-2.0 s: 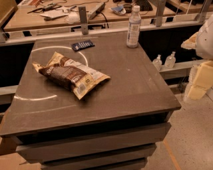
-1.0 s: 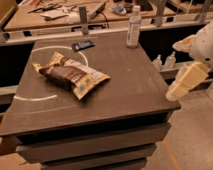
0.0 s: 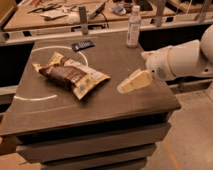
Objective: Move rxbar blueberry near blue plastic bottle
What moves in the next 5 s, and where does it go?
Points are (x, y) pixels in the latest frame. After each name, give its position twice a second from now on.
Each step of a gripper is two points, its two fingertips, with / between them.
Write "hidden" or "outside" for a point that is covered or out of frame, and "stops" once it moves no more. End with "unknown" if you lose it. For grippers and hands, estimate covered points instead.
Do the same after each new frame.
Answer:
robot gripper: (120, 89)/(142, 54) (118, 87)/(143, 52) (112, 83)/(139, 51) (105, 78)/(133, 48) (98, 71)/(125, 45) (89, 65)/(116, 42) (83, 58)/(110, 36) (76, 56)/(102, 38) (73, 55)/(98, 38) (72, 52)/(93, 38) (76, 46)/(82, 42)

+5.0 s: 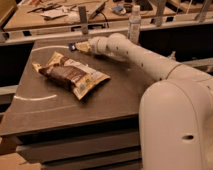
dark blue rxbar blueberry: (80, 45) (77, 45) (77, 45) (77, 45) (77, 45) (77, 45) (77, 45) (84, 47) (102, 52) (118, 57) (128, 61)
robot gripper: (76, 46)/(82, 42) (76, 45)/(80, 42) (76, 45)/(80, 42) (76, 45)/(80, 42) (76, 45)/(80, 42) (76, 45)/(80, 42) (76, 45)/(80, 42) (87, 43)/(90, 41) (103, 41)/(106, 39) (117, 43)/(120, 40) (129, 46)/(132, 44)

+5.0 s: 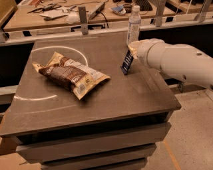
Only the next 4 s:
dark blue rxbar blueberry: (128, 61) (127, 61) (126, 60) (125, 58) (124, 56) (124, 54) (125, 53) (125, 53) (125, 55)
robot gripper: (129, 46)/(132, 44) (130, 47)/(133, 45) (131, 47)/(134, 45) (130, 47)/(133, 45) (130, 46)/(133, 44) (131, 45)/(134, 43) (131, 44)/(134, 42) (129, 44)/(141, 39) (122, 48)/(159, 34)

